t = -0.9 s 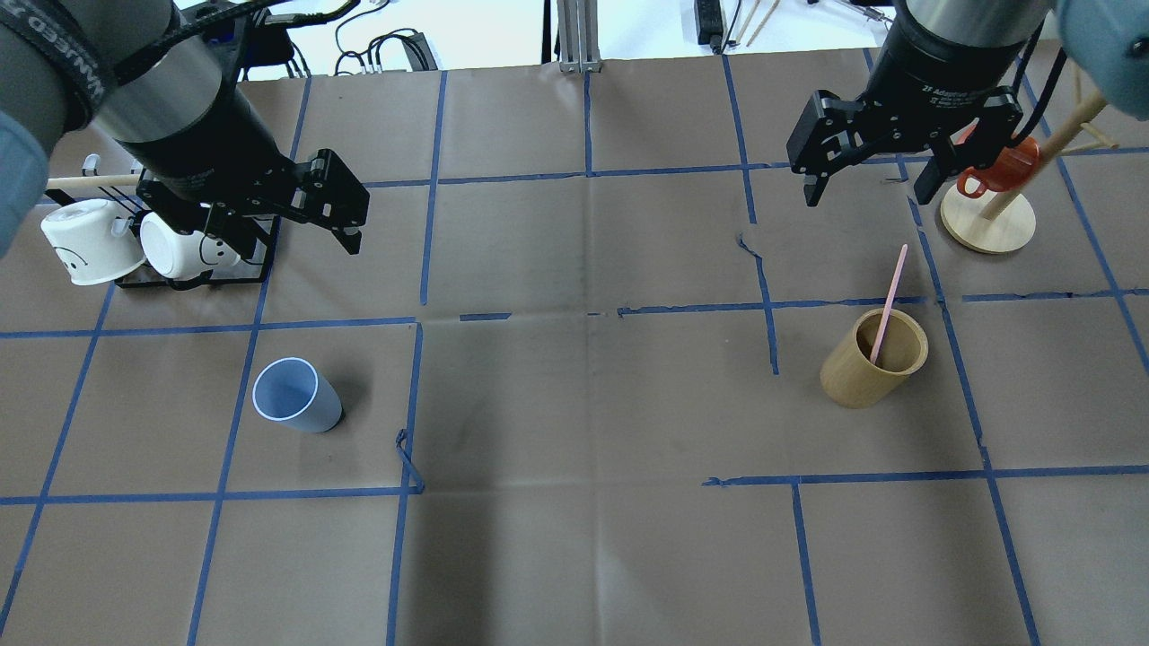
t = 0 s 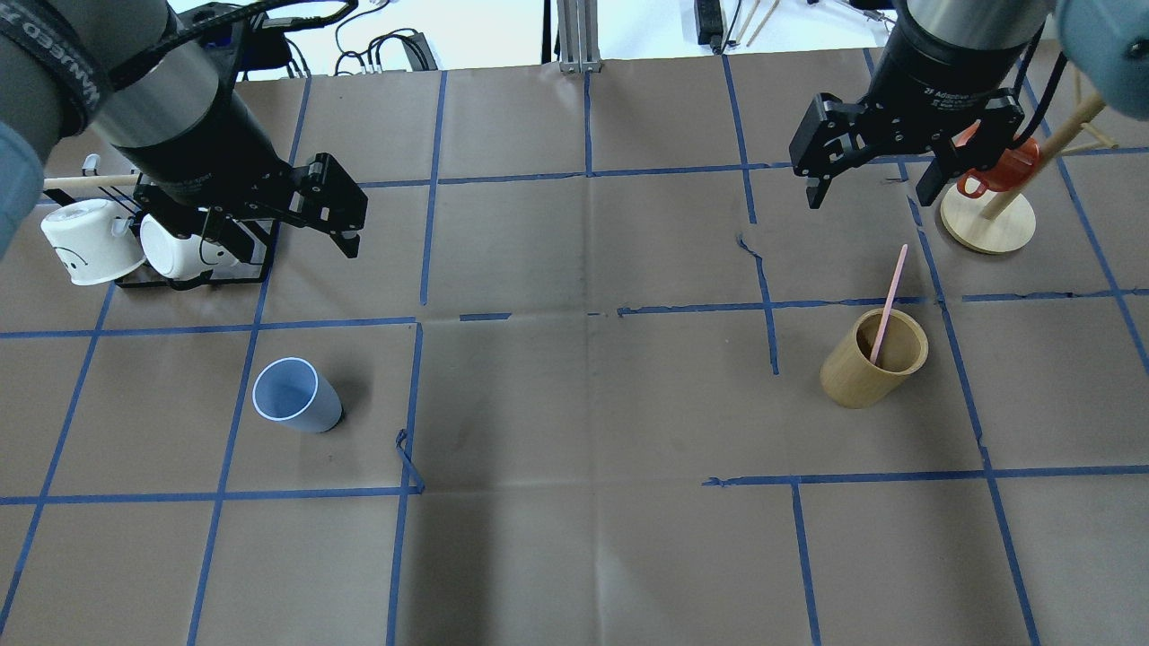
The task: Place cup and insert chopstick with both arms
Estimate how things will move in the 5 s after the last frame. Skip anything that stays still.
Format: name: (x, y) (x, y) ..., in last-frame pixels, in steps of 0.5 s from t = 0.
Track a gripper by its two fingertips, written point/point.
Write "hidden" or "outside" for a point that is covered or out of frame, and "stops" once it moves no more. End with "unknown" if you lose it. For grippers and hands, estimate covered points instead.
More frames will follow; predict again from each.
light blue cup: (296, 395) (296, 395) (296, 395) (296, 395) (296, 395) (296, 395) (300, 384) (347, 344) (493, 306) (583, 304) (595, 308)
pink chopstick: (885, 316) (885, 316) (885, 316) (885, 316) (885, 316) (885, 316) (886, 317) (891, 311) (919, 266) (914, 215) (868, 199)
robot's left gripper: (254, 254)/(352, 249) (254, 259)/(351, 255) (241, 278)/(333, 275) (246, 331)/(327, 328) (264, 384)/(335, 378) (296, 400)/(333, 397) (314, 395)/(324, 394) (368, 342)/(372, 342) (517, 294)/(520, 293) (604, 297)/(608, 295) (607, 308)/(624, 301)
robot's right gripper: (816, 201)/(917, 199) (880, 189)/(979, 184) (926, 190)/(1018, 187) (891, 242)/(973, 240) (875, 265)/(952, 264) (879, 258)/(941, 257) (890, 261)/(910, 261) (901, 248)/(908, 248) (933, 188)/(939, 187) (937, 119)/(944, 119) (875, 97)/(882, 97)

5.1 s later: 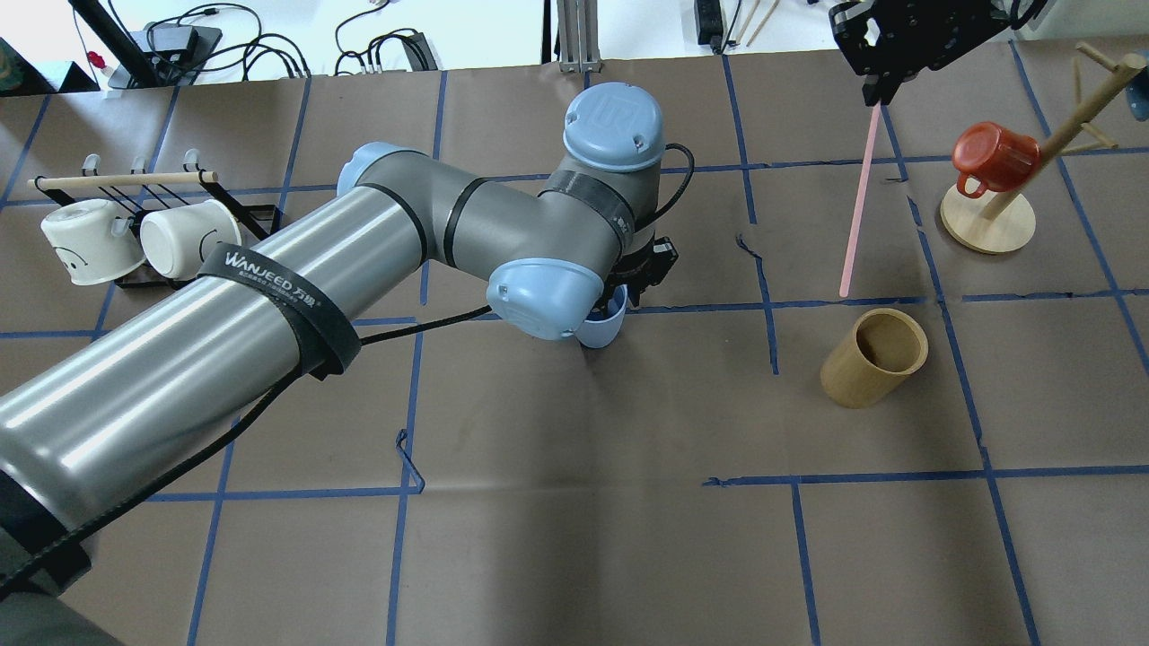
pink chopstick: (862, 197) (831, 213) (800, 192) (692, 158) (612, 170) (591, 195) (598, 231) (602, 252) (605, 262) stops
robot's left gripper: (604, 308)/(626, 299) (577, 294)/(644, 271) (494, 240)/(574, 219) (344, 226)/(442, 212) (293, 219)/(391, 214) (271, 214)/(370, 208) (269, 214)/(369, 207) (269, 215)/(369, 207) (268, 215)/(368, 208) (262, 217)/(361, 216) (251, 220)/(350, 218)
robot's right gripper: (871, 99)/(878, 99) (841, 117)/(848, 117) (814, 102)/(821, 102) (700, 64)/(706, 64) (612, 92)/(617, 93) (595, 120)/(600, 120) (602, 151)/(607, 151) (604, 177)/(609, 177) (597, 180)/(622, 182) (627, 130)/(709, 137) (752, 159)/(846, 162)

